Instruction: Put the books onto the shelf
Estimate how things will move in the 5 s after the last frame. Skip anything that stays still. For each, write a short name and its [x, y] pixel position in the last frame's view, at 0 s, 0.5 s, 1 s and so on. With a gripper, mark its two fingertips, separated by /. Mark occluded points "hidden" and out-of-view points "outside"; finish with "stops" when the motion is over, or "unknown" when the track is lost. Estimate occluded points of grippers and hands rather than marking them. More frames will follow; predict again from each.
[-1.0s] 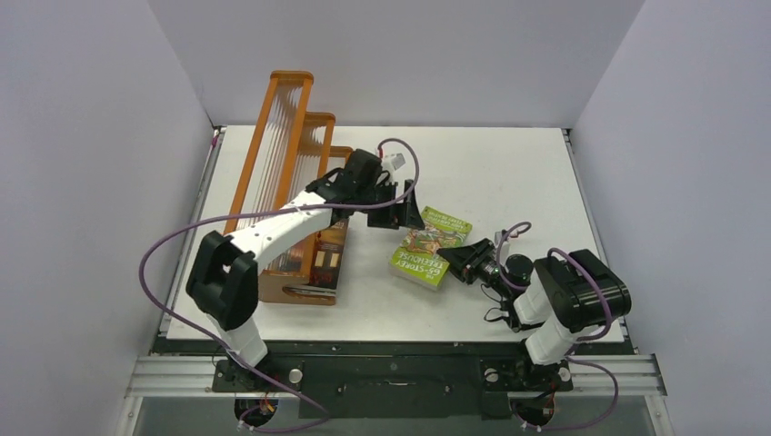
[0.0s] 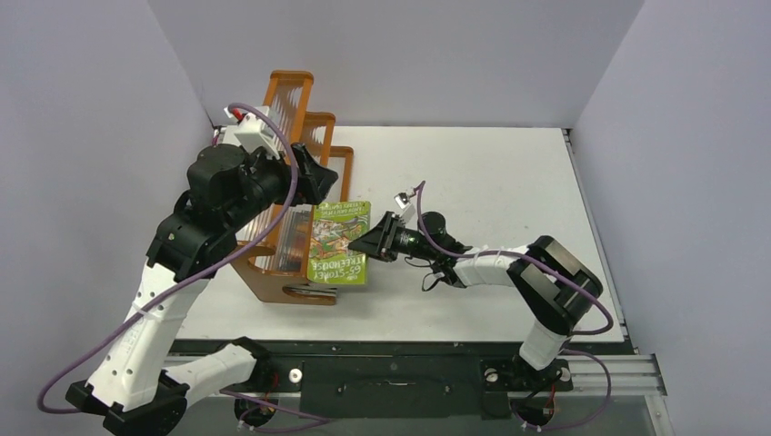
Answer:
green paperback book: [339, 243] [340, 247] [332, 246] [324, 244] [322, 245] [321, 246] [319, 247] [318, 249] stops
robot's right gripper: [350, 243]/[353, 246] [350, 249]/[354, 252] [346, 248]/[350, 251] [329, 245]/[334, 248] [331, 245]/[346, 249] [341, 245]/[347, 247] [335, 249]/[341, 251] stops

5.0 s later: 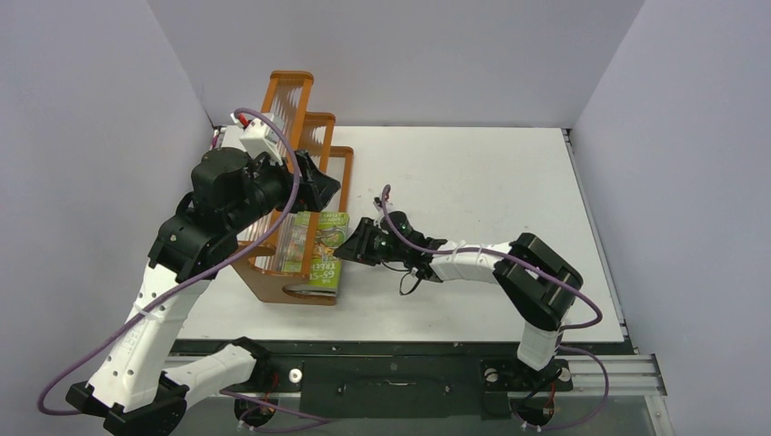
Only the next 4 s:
robot's right gripper: [335, 253]/[341, 255] [334, 251]/[340, 253] [336, 248]/[347, 251] [356, 230]/[358, 231] [348, 229]/[350, 230] [345, 233]/[347, 233] [356, 221]/[359, 222] [403, 204]/[421, 210] [508, 217]/[534, 230]

